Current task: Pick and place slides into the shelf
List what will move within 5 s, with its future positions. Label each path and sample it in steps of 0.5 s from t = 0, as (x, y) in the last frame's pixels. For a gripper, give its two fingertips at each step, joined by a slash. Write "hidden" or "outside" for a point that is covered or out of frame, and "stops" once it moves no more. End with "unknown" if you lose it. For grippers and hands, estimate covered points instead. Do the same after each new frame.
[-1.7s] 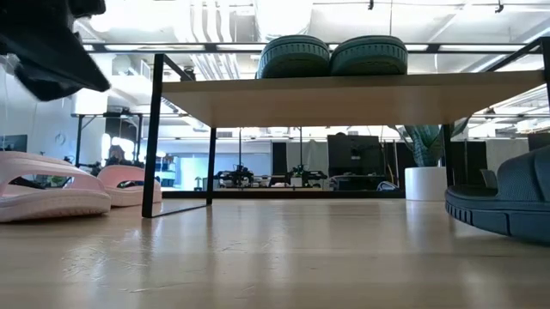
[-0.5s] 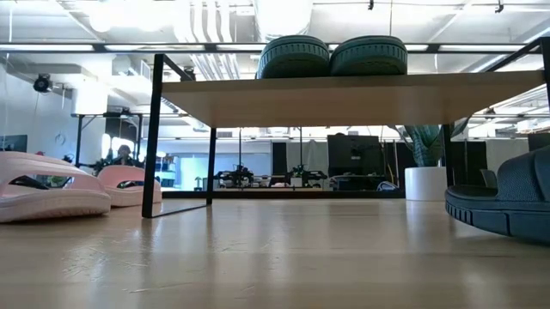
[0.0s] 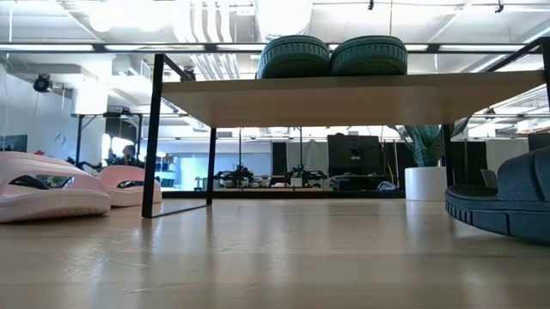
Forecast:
black slide sandal: hidden hidden hidden hidden (46, 94) (219, 59) (259, 75) (299, 90) (328, 104) (312, 107) (295, 111)

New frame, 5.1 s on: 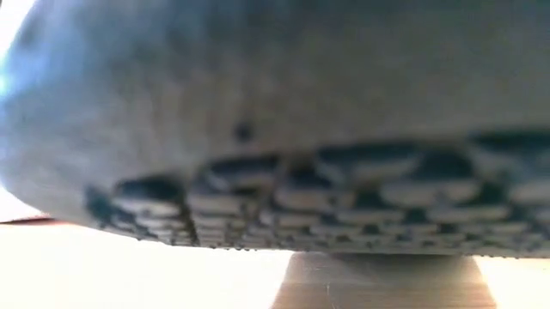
black slide sandal: (292, 112) (389, 156) (486, 201) (524, 219) (524, 219) (497, 219) (441, 219) (404, 219) (450, 216) (481, 215) (481, 215)
left gripper: outside outside (400, 207)/(382, 201) (300, 101)/(288, 99) (241, 37)/(201, 33) (236, 87)/(198, 82) (222, 157)/(214, 153) (253, 214)/(241, 209) (344, 230)/(332, 228) (353, 248)/(340, 248) (325, 265)/(312, 264)

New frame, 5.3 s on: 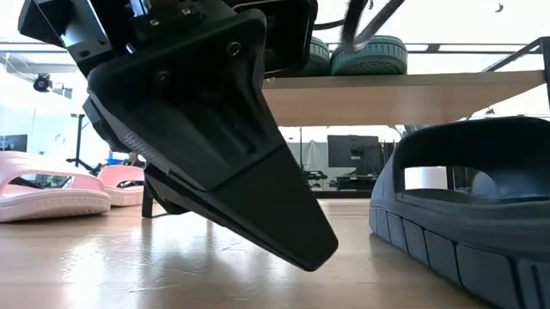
black slide sandal: (481, 215) (480, 215) (480, 215) (464, 215) (461, 208) stops
black slide sandal: (533, 193) (531, 193) (528, 193) (543, 189) (537, 187) stops
left gripper: (323, 265)/(309, 264) (282, 192)/(272, 193) (242, 119)/(234, 121) (203, 154)/(195, 154) (198, 65)/(191, 73) (138, 63)/(132, 63) (55, 101)/(50, 100) (31, 115)/(22, 115) (46, 122)/(17, 127) (63, 119)/(23, 127) (73, 115)/(53, 129)
right gripper: outside outside outside outside outside outside (262, 14)/(290, 34) outside outside outside (253, 7)/(282, 22)

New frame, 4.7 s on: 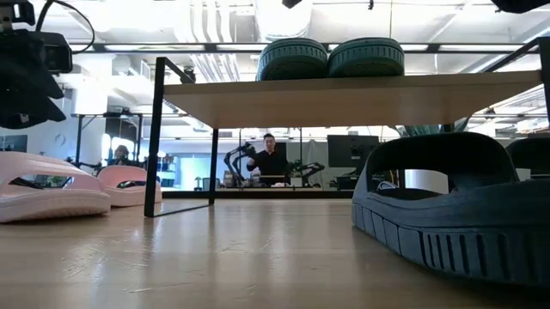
pink slide sandal: (41, 190) (41, 190) (39, 190) (36, 191) (58, 164) (81, 137) (117, 114) (119, 147) (71, 186) (58, 197) (52, 200)
left gripper: (64, 119)/(22, 126) (78, 112)/(74, 130) (55, 138)/(49, 148) (33, 165)/(24, 167) (66, 130)/(57, 135) (99, 96)/(89, 103) (147, 66)/(132, 72) (155, 96)/(136, 98) (80, 130)/(68, 133) (53, 147)/(43, 150) (25, 141)/(19, 147)
right gripper: (260, 0)/(289, 7) (248, 11)/(277, 32) (250, 15)/(279, 35) (252, 19)/(281, 39) (281, 13)/(303, 27) (311, 7)/(326, 16) (339, 2)/(348, 6) (349, 1)/(358, 5) (352, 1)/(361, 5) outside outside

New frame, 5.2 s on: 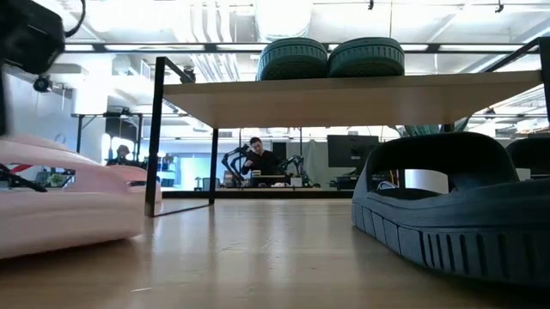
pink slide sandal: (47, 202) (43, 200) (43, 200) (53, 215) (62, 220) (69, 221) (76, 223) (77, 223) (74, 215) (64, 196) (64, 196)
left gripper: (3, 134)/(0, 142) (36, 112)/(26, 111) (40, 149)/(24, 151) outside outside outside outside outside outside outside (24, 58)/(13, 57)

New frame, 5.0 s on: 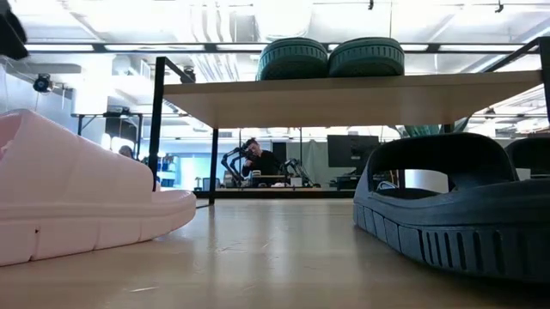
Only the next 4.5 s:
left gripper: (24, 58)/(13, 57) (111, 90)/(105, 88) (118, 135)/(112, 132) (123, 151)/(115, 149) (120, 141)/(110, 141) (113, 149)/(103, 151) (122, 150)/(116, 149) (123, 138)/(115, 138) (119, 145)/(112, 143) (130, 161)/(122, 159)
right gripper: outside outside outside outside outside outside (301, 20)/(313, 27) (279, 50)/(290, 54) (279, 58)/(289, 62) (278, 60)/(288, 64)

